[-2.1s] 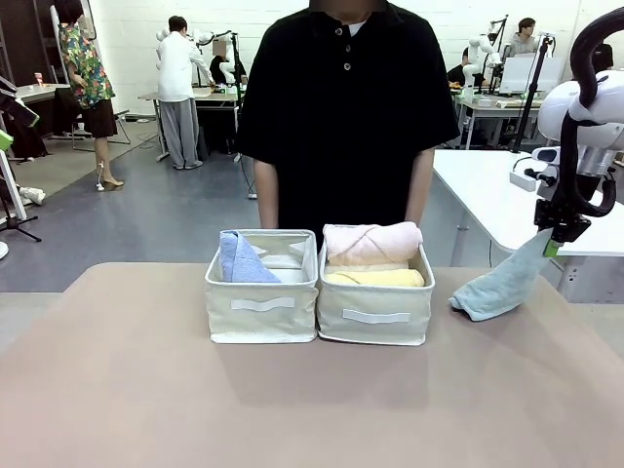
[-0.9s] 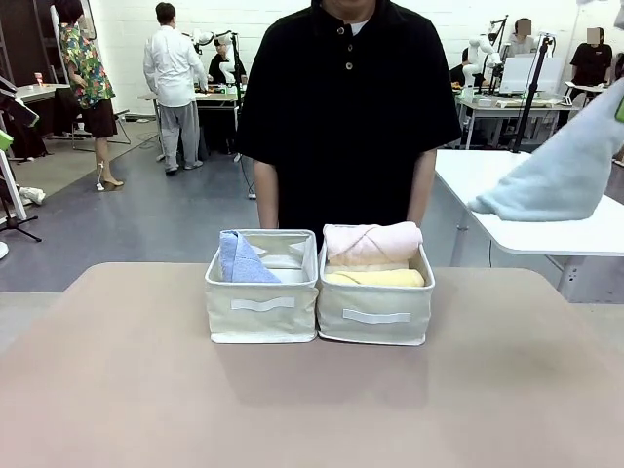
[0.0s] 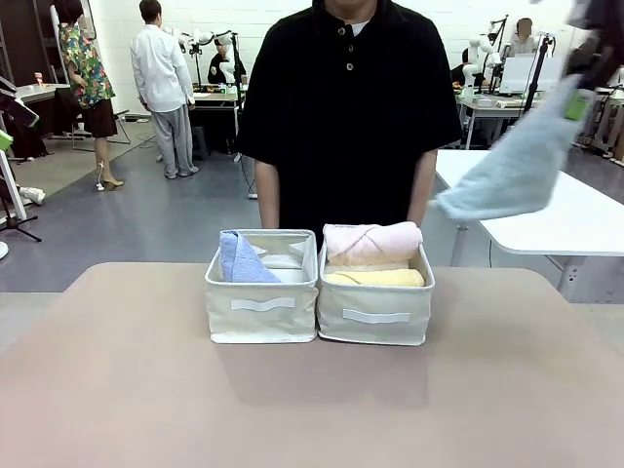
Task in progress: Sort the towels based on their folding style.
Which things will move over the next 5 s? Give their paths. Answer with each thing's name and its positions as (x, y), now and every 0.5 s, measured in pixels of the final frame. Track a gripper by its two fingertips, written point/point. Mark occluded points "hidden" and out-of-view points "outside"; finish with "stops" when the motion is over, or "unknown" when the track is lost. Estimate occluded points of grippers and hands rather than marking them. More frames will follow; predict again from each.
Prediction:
light teal triangle-folded towel: (518, 167) (386, 154) (341, 164) (327, 176) (315, 180) (285, 192) (286, 212) (282, 236) (279, 250) (279, 256) (282, 261)
robot's right gripper: (573, 119)/(577, 119) (427, 103)/(428, 104) (368, 134)/(367, 137) (362, 140)/(362, 143) (342, 142)/(340, 144) (311, 161)/(309, 163) (308, 177)/(305, 180) (303, 207)/(301, 209) (288, 219)/(287, 221) (295, 235)/(294, 237) (298, 242)/(297, 244)

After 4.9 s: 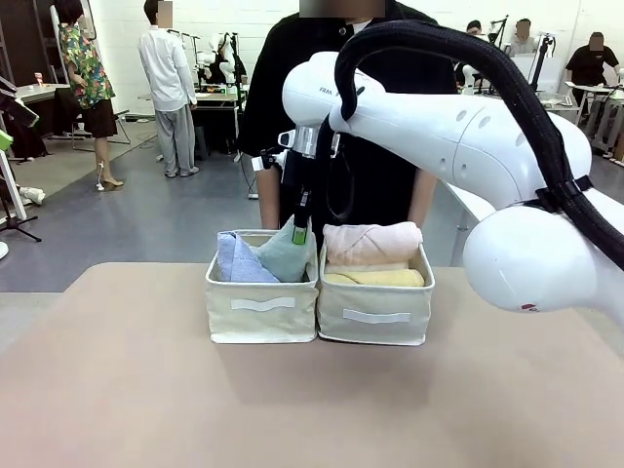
robot's right gripper: (297, 242)/(296, 244) (297, 241)/(296, 243) (297, 234)/(295, 247) (296, 233)/(295, 247) (298, 217)/(296, 233) (342, 145)/(340, 161) (466, 124)/(454, 136) (518, 170)/(502, 189) (502, 169)/(488, 188) (517, 168)/(508, 186) outside

